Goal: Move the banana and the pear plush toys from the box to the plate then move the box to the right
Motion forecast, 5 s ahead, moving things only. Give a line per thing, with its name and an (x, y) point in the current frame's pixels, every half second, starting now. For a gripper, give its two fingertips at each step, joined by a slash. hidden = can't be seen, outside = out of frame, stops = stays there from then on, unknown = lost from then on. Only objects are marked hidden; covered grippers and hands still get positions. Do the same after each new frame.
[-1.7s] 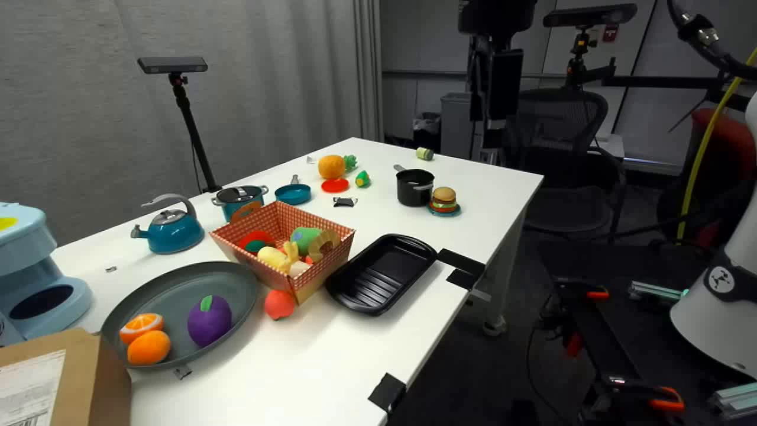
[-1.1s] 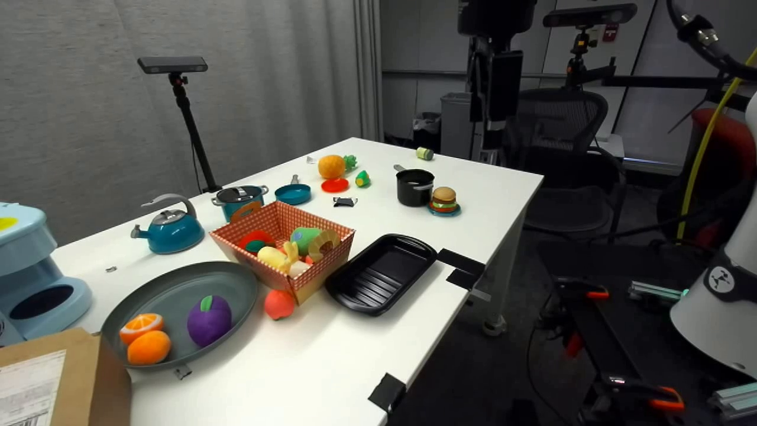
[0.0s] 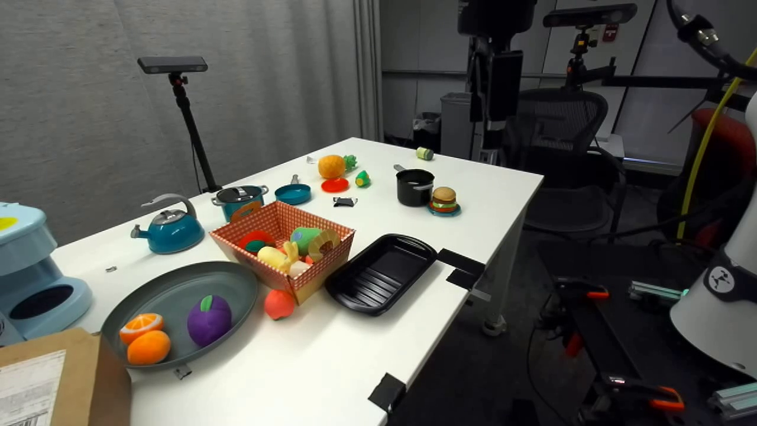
gripper: (476, 119)/(489, 145) (476, 121)/(488, 147) (454, 127)/(462, 154) (406, 140)/(403, 166) (365, 144)/(352, 169) (327, 161)/(310, 188) (308, 185)/(289, 213) (299, 203)/(279, 231) (297, 218)/(278, 247) (285, 232)/(266, 262) (276, 236)/(255, 265)

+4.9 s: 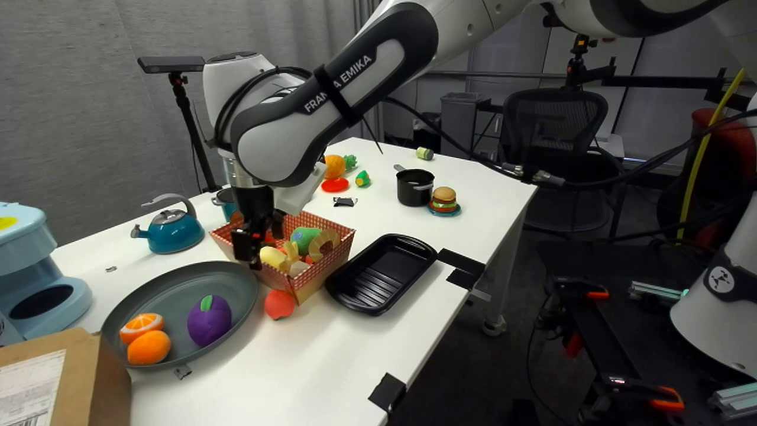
yellow peeled banana plush: (283, 259) (283, 259) (283, 259) (283, 260) (285, 262) (283, 261) (281, 260) (266, 247) (237, 246) (211, 260) (215, 270)
gripper: (279, 237)/(258, 266) (263, 228)/(241, 256) (271, 219)/(249, 244) (280, 218)/(258, 242) (291, 236)/(270, 260) (295, 247)/(278, 269) (283, 255)/(278, 261) (270, 238)/(268, 240) (228, 223)/(226, 226) (207, 245)/(205, 248) (212, 256)/(209, 259)

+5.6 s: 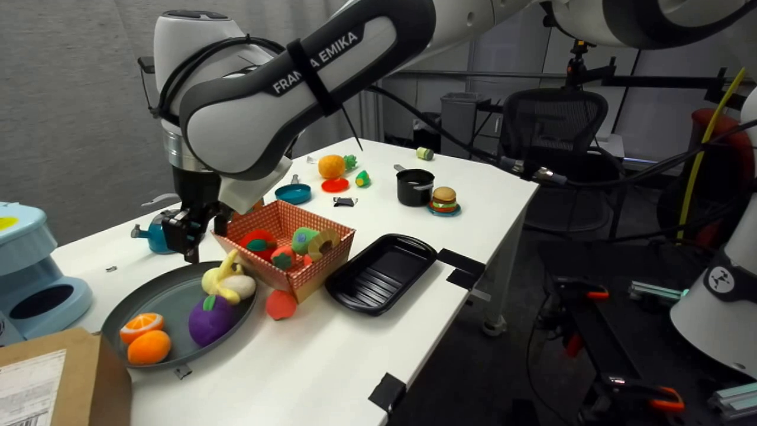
gripper: (220, 236)/(195, 259) (250, 205)/(216, 230) (299, 215)/(270, 239) (325, 221)/(299, 245) (328, 212)/(302, 235) (327, 218)/(301, 241) (322, 216)/(297, 237) (314, 220)/(289, 241) (311, 226)/(288, 246) (314, 223)/(291, 243) (319, 227)/(296, 247)

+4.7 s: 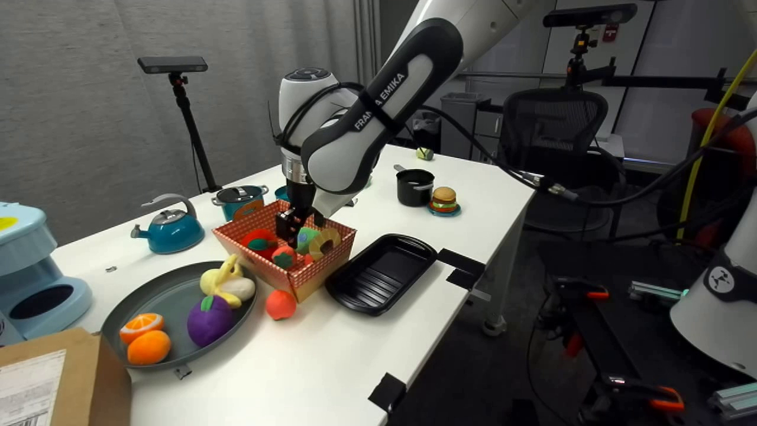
green pear plush: (310, 241) (311, 242) (303, 240) (281, 230) (234, 234) (199, 243) (184, 261) (174, 278) (173, 290) stops
gripper: (317, 225)/(294, 245) (318, 232)/(300, 248) (310, 238)/(305, 242) (283, 220)/(280, 222) (238, 209)/(234, 211) (197, 240)/(192, 243) (181, 262)/(173, 268) (189, 253)/(157, 277) (205, 231)/(162, 262) (225, 221)/(186, 247) (251, 215)/(214, 238)

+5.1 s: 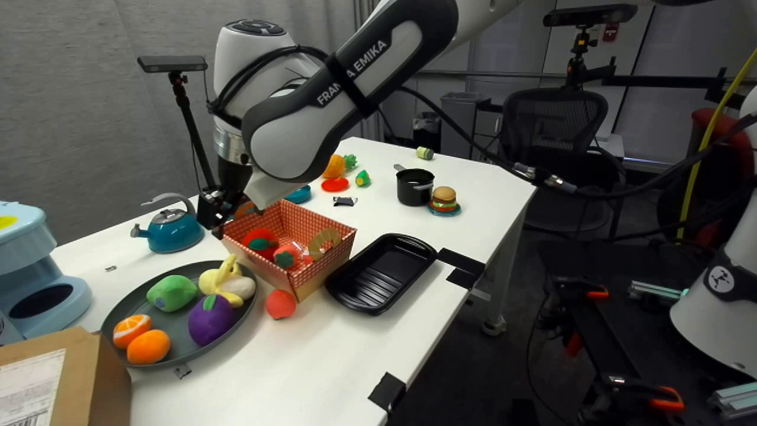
red checkered box: (285, 247) (285, 247) (289, 246) (292, 244) (296, 243) (296, 243) (296, 243) (296, 243) (301, 238) (310, 230) (327, 221)
red tomato plush: (260, 245) (260, 245) (264, 243) (268, 241) (271, 239) (271, 239) (271, 239) (271, 239) (276, 236) (286, 229) (305, 220)
red strawberry plush: (286, 257) (286, 257) (290, 256) (294, 255) (298, 254) (298, 254) (298, 254) (298, 254) (303, 250) (313, 240) (330, 230)
gripper: (257, 213)/(220, 235) (316, 213)/(284, 233) (349, 227)/(335, 240) (343, 237)/(343, 237) (339, 230)/(339, 230) (335, 229)/(335, 229) (328, 246)/(327, 246) (337, 243)/(337, 243) (351, 226)/(350, 226) (362, 215)/(362, 215) (381, 206)/(381, 206)

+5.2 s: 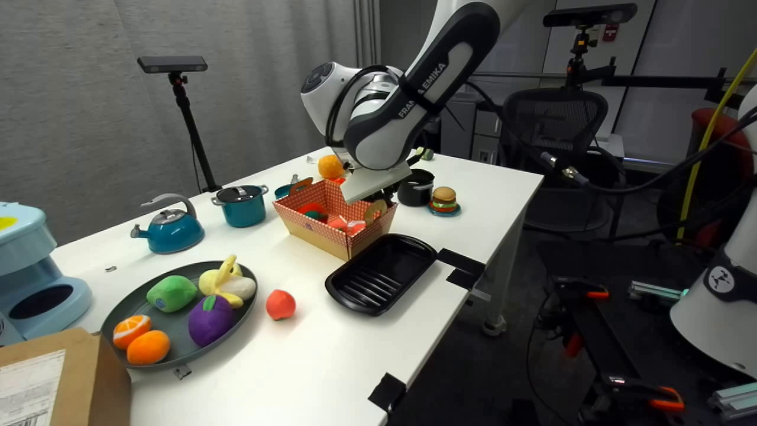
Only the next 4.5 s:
gripper: (389, 203)/(389, 203) (404, 199)/(403, 199) (389, 192)/(389, 192) (367, 169)/(366, 169) (358, 169)/(358, 169) (375, 175)/(375, 175) (409, 188)/(409, 188) (452, 189)/(452, 189) (484, 170)/(480, 180) (495, 143)/(488, 171)

